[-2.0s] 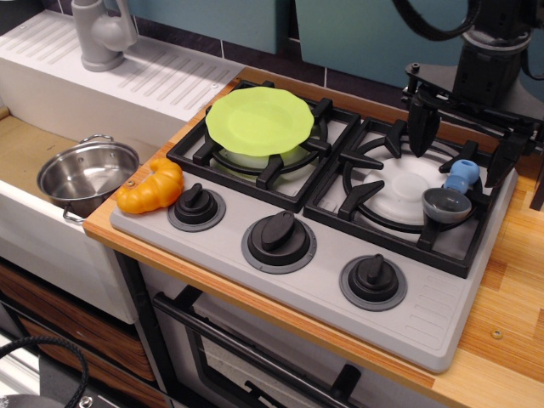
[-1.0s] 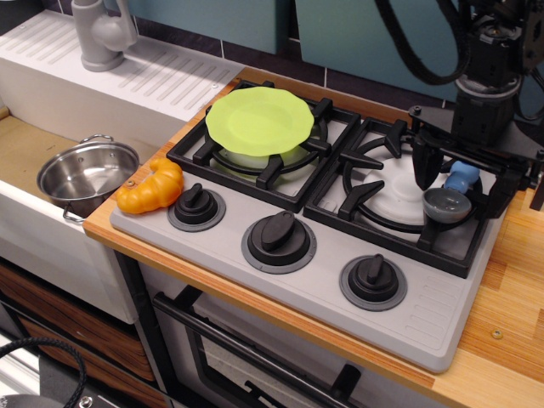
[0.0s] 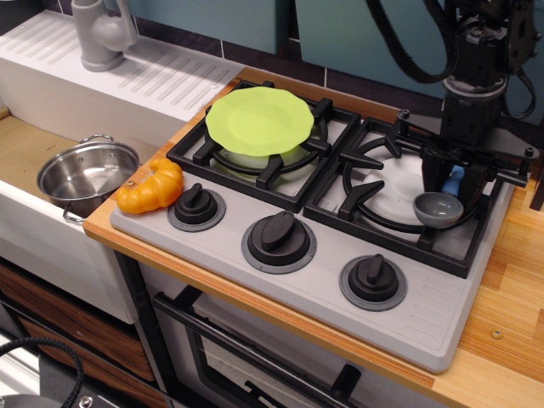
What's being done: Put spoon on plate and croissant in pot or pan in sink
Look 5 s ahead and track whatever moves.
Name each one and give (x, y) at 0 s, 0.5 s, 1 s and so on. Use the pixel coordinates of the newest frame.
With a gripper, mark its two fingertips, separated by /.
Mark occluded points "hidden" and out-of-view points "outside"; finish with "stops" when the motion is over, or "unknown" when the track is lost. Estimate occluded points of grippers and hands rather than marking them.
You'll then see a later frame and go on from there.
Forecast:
grey spoon with blue handle: (445, 197) (435, 189) (382, 153) (336, 118) (304, 92) (280, 85) (262, 93) (251, 111) (255, 116) stops
black robot gripper: (431, 192)/(466, 205) (422, 188)/(457, 203) (375, 151)/(403, 167) (330, 118)/(353, 137) (299, 94)/(320, 114) (273, 83)/(294, 101) (252, 93)/(277, 113) (238, 110)/(272, 135) (243, 102)/(283, 130) (249, 61)/(287, 86) (252, 60)/(290, 86)

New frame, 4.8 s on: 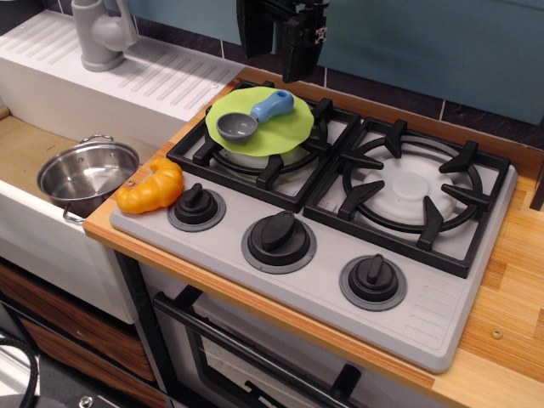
black robot gripper: (253, 56)/(292, 82) (250, 65)/(286, 94) (193, 64)/(226, 95) (134, 76)/(170, 110) (103, 102)/(144, 135) (112, 130)/(154, 160) (113, 146)/(154, 175) (108, 156)/(149, 185) (112, 164)/(152, 192) (123, 173)/(163, 198) (132, 180)/(168, 203)

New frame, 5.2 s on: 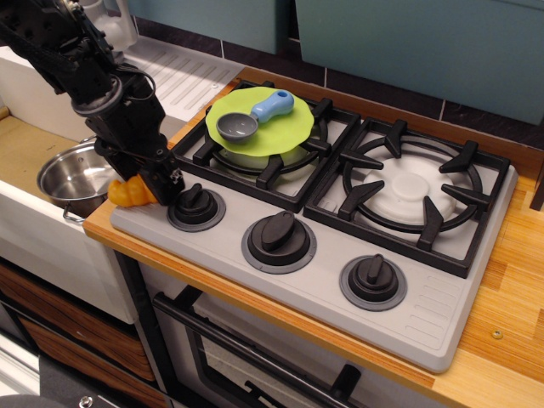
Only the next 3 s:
orange toy croissant: (143, 184) (135, 176) (105, 116) (85, 124) (74, 165) (90, 182) (94, 184)
black robot gripper: (132, 182)/(166, 204) (123, 174)/(157, 195) (94, 115)/(123, 135) (75, 125)/(102, 142) (65, 166)/(89, 182) (66, 181)/(91, 195) (54, 139)/(81, 152)

